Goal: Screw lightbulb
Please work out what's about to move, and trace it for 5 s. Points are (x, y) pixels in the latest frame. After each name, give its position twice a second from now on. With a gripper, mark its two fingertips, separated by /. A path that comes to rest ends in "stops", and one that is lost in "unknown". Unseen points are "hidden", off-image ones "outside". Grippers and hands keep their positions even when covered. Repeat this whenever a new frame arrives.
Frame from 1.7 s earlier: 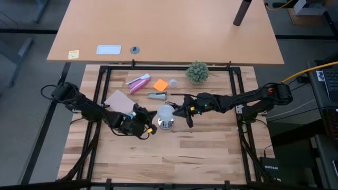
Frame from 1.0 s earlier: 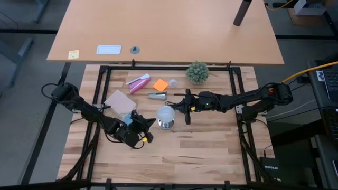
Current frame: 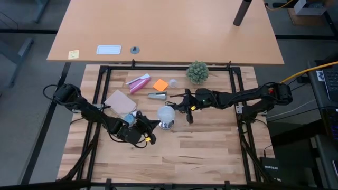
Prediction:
bundled black power cord: (178, 108) (178, 108) (179, 110) (182, 114) (183, 116) stops
robot's left gripper: (160, 121)/(160, 121) (160, 119)/(160, 119) (158, 117)/(158, 117) (157, 116)/(157, 116) (157, 113)/(157, 113) (157, 112)/(157, 112) (154, 113)/(154, 113) (151, 121)/(151, 121) (153, 122)/(153, 122) (160, 122)/(160, 122) (164, 127)/(164, 127)
robot's right gripper: (174, 108)/(174, 108) (174, 111)/(174, 111) (175, 115)/(175, 114) (175, 121)/(175, 120) (175, 121)/(175, 121) (176, 122)/(176, 122) (181, 120)/(181, 120) (183, 113)/(183, 112) (181, 107)/(181, 107) (180, 104)/(180, 104) (177, 107)/(177, 107)

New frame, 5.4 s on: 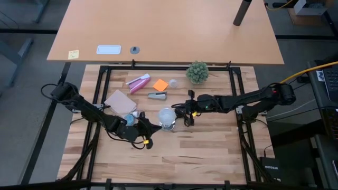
robot's left gripper: (162, 127)/(162, 127) (162, 123)/(162, 123) (162, 124)/(162, 124) (161, 124)/(161, 124) (161, 124)/(161, 124) (161, 124)/(161, 124) (161, 122)/(161, 122) (160, 120)/(160, 120) (160, 117)/(160, 117) (160, 117)/(160, 117) (158, 120)/(158, 120)
robot's right gripper: (176, 108)/(176, 108) (176, 112)/(176, 112) (176, 111)/(176, 110) (175, 110)/(175, 110) (173, 109)/(173, 109) (173, 109)/(173, 109) (173, 111)/(173, 111) (175, 118)/(175, 118) (175, 119)/(175, 119) (175, 117)/(175, 117) (177, 111)/(177, 111)

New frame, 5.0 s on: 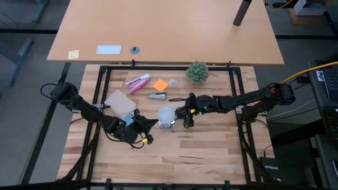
robot's left gripper: (158, 120)/(158, 120) (163, 126)/(163, 127) (162, 123)/(162, 123) (162, 123)/(162, 123) (162, 123)/(162, 123) (162, 121)/(162, 121) (160, 120)/(160, 120) (159, 117)/(159, 117) (159, 115)/(159, 115) (157, 114)/(157, 114) (159, 123)/(159, 123)
robot's right gripper: (177, 111)/(177, 111) (177, 106)/(177, 106) (176, 111)/(176, 111) (176, 107)/(176, 107) (174, 108)/(174, 107) (174, 111)/(174, 111) (174, 114)/(174, 114) (175, 119)/(175, 119) (174, 120)/(174, 120) (173, 115)/(173, 115) (174, 106)/(174, 106)

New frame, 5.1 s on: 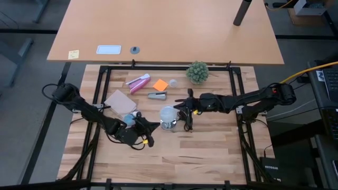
robot's left gripper: (160, 124)/(160, 124) (163, 123)/(163, 123) (163, 120)/(163, 120) (161, 117)/(161, 117) (161, 113)/(161, 113) (159, 115)/(159, 115) (161, 123)/(161, 123) (164, 123)/(165, 123) (164, 121)/(164, 121) (163, 118)/(163, 118) (163, 115)/(163, 115)
robot's right gripper: (174, 107)/(174, 107) (174, 108)/(174, 108) (174, 111)/(174, 111) (175, 115)/(175, 115) (174, 117)/(174, 117) (173, 112)/(173, 112) (177, 108)/(177, 108) (176, 105)/(176, 105) (176, 108)/(176, 108) (177, 112)/(177, 112) (177, 112)/(177, 112)

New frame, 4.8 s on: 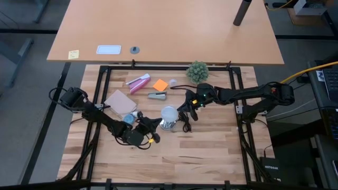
white light bulb: (170, 113) (169, 112) (168, 111) (166, 110) (163, 110) (160, 109) (158, 109) (158, 109) (158, 109) (163, 108) (166, 108)
chrome lamp base: (168, 122) (166, 120) (164, 117) (162, 116) (161, 117) (160, 117) (159, 117) (159, 117) (159, 117) (164, 117) (166, 116)
bundled black power cord: (185, 121) (182, 121) (180, 120) (178, 119) (177, 119) (176, 118) (175, 117) (175, 117) (175, 117) (180, 115) (183, 114)
robot's left gripper: (163, 117)/(163, 117) (161, 114)/(161, 114) (161, 110)/(161, 110) (159, 110)/(159, 110) (157, 113)/(157, 113) (155, 124)/(155, 124) (161, 130)/(161, 130) (148, 118)/(148, 118) (150, 116)/(150, 116) (158, 117)/(158, 117) (162, 118)/(162, 118)
robot's right gripper: (177, 112)/(177, 112) (177, 113)/(177, 113) (176, 115)/(176, 115) (175, 113)/(175, 113) (175, 112)/(175, 112) (175, 112)/(175, 112) (173, 105)/(173, 105) (175, 104)/(175, 104) (175, 107)/(175, 107) (175, 107)/(175, 107) (177, 105)/(177, 105)

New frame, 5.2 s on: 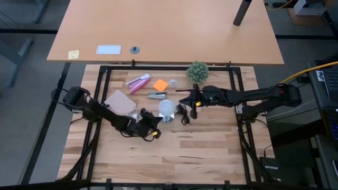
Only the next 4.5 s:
bundled black power cord: (183, 114) (183, 114) (183, 114) (183, 114) (183, 115) (185, 117) (184, 122) stops
robot's left gripper: (163, 118)/(163, 118) (161, 116)/(161, 116) (161, 117)/(161, 117) (162, 116)/(162, 116) (161, 113)/(161, 113) (161, 110)/(161, 110) (161, 109)/(161, 109) (160, 113)/(160, 113) (161, 119)/(161, 120) (162, 121)/(162, 121)
robot's right gripper: (179, 102)/(179, 102) (178, 102)/(178, 102) (178, 98)/(178, 98) (175, 101)/(175, 100) (175, 106)/(175, 106) (175, 115)/(175, 115) (176, 116)/(176, 116) (181, 109)/(181, 109) (180, 105)/(180, 105) (179, 104)/(179, 104)

